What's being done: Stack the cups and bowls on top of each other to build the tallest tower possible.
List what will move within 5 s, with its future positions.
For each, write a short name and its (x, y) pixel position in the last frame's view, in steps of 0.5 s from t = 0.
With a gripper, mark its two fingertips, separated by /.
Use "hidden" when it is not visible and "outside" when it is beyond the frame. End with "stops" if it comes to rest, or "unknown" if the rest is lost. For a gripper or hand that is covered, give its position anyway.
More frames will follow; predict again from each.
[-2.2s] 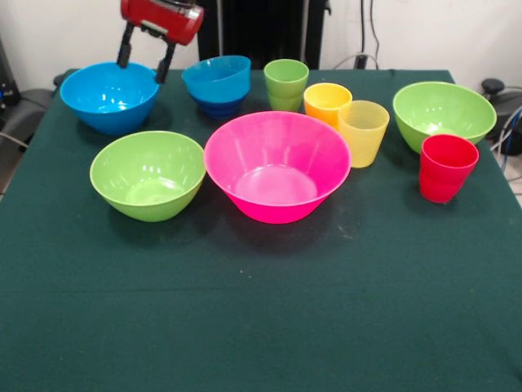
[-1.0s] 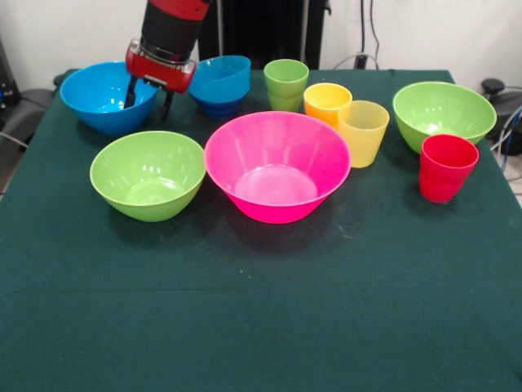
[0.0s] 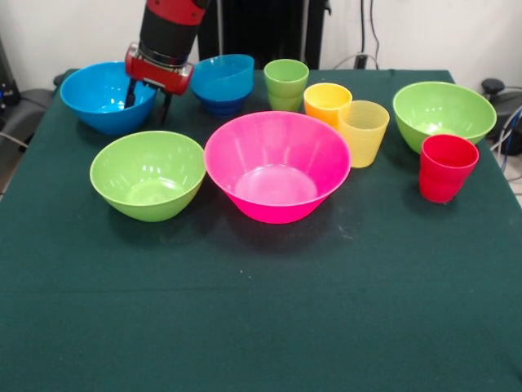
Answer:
large blue bowl: (110, 97) (107, 97) (106, 90) (114, 57) (136, 25) (180, 14) (213, 22) (219, 33) (209, 42) (204, 45) (204, 45)
gripper: (159, 123)/(136, 114) (153, 122)/(143, 118) (144, 115)/(144, 114) (157, 78)/(157, 78) (175, 35)/(175, 35) (224, 29)/(224, 29) (264, 36)/(264, 36) (257, 50)/(257, 50) (243, 63)/(243, 63) (239, 67)/(239, 67) (239, 66)/(239, 66)

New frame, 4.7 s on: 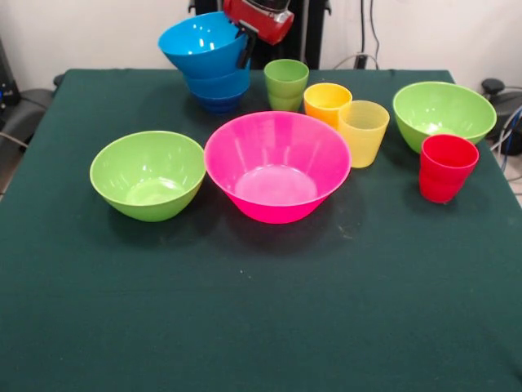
large blue bowl: (204, 45) (205, 45) (206, 45) (204, 46) (200, 48) (197, 51) (192, 54) (182, 58) (182, 65) (186, 68) (191, 66)
small translucent blue bowl: (216, 75) (215, 75) (215, 75) (214, 75) (211, 76) (208, 77) (206, 78) (202, 81) (200, 87) (203, 90) (206, 89)
small dark blue bowl: (219, 93) (218, 93) (217, 93) (215, 93) (213, 94) (211, 94) stops
gripper: (239, 66)/(239, 66) (240, 66)/(240, 66) (241, 68)/(241, 68) (239, 68)/(239, 68) (233, 72)/(233, 72) (227, 73)/(227, 73) (222, 74)/(222, 74) (209, 79)/(209, 79) (214, 86)/(214, 86) (221, 90)/(221, 90) (226, 89)/(226, 89)

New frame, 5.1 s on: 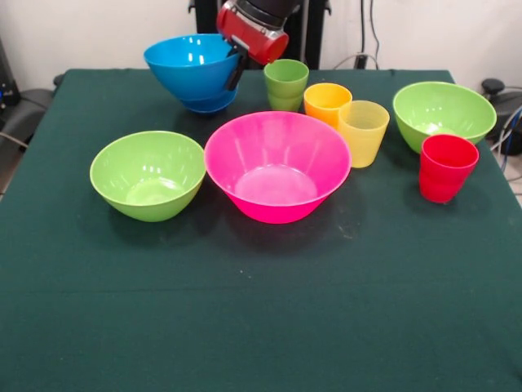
large blue bowl: (193, 65) (199, 55) (201, 50) (202, 50) (203, 49) (204, 49) (204, 49) (207, 49) (215, 49) stops
small translucent blue bowl: (206, 88) (209, 79) (210, 74) (210, 74) (211, 74) (211, 74) (212, 74) (215, 75) (223, 76) stops
small dark blue bowl: (209, 94) (212, 93) (213, 93) (213, 93) (214, 93) (214, 93) (214, 93) (217, 93) (225, 94) stops
gripper: (227, 87)/(227, 87) (232, 77)/(232, 77) (233, 73)/(233, 73) (235, 73)/(235, 73) (237, 74)/(237, 74) (243, 76)/(238, 73) (258, 82)/(239, 68) (265, 64)/(246, 50) (276, 1)/outside outside (252, 12)/outside

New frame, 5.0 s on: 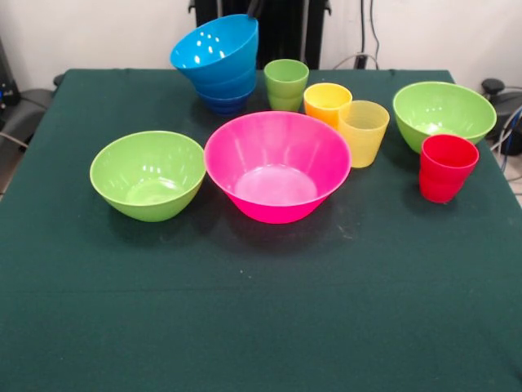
gripper: (252, 12)/outside (221, 104)/(193, 91) (242, 127)/(214, 116) (245, 124)/(216, 113) (253, 118)/(223, 107) (292, 113)/(261, 102) (283, 113)/(253, 102) (240, 113)/(212, 101) (251, 119)/(223, 107) (264, 124)/(237, 113) (243, 136)/(217, 125)

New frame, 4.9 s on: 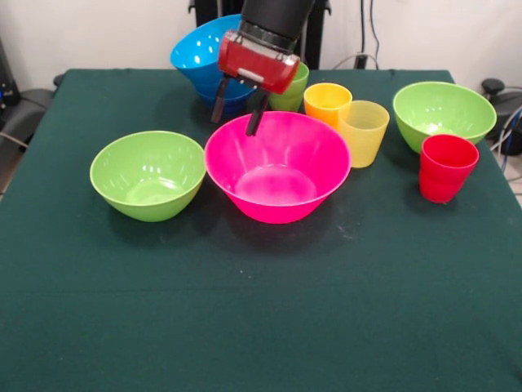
gripper: (250, 132)/(223, 120) (227, 148)/(201, 137) (231, 154)/(206, 144) (245, 158)/(218, 148) (226, 159)/(199, 148) (218, 160)/(191, 150) (243, 157)/(215, 148) (247, 150)/(218, 140) (216, 138)/(189, 127) (234, 118)/(209, 107) (252, 110)/(228, 100)

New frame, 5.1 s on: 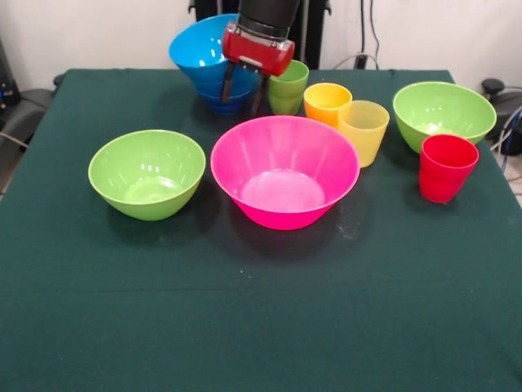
large pink bowl: (285, 171) (285, 171) (285, 171) (285, 171) (285, 171) (285, 171) (285, 171) (285, 171) (283, 171) (277, 168) (273, 163)
gripper: (254, 111)/(231, 102) (258, 124)/(236, 116) (267, 129)/(245, 122) (274, 131)/(252, 124) (277, 129)/(254, 122) (289, 83)/(265, 74) (286, 40)/(261, 29) (273, 70)/(247, 60) (270, 124)/(245, 116) (274, 143)/(249, 136) (256, 133)/(231, 126)

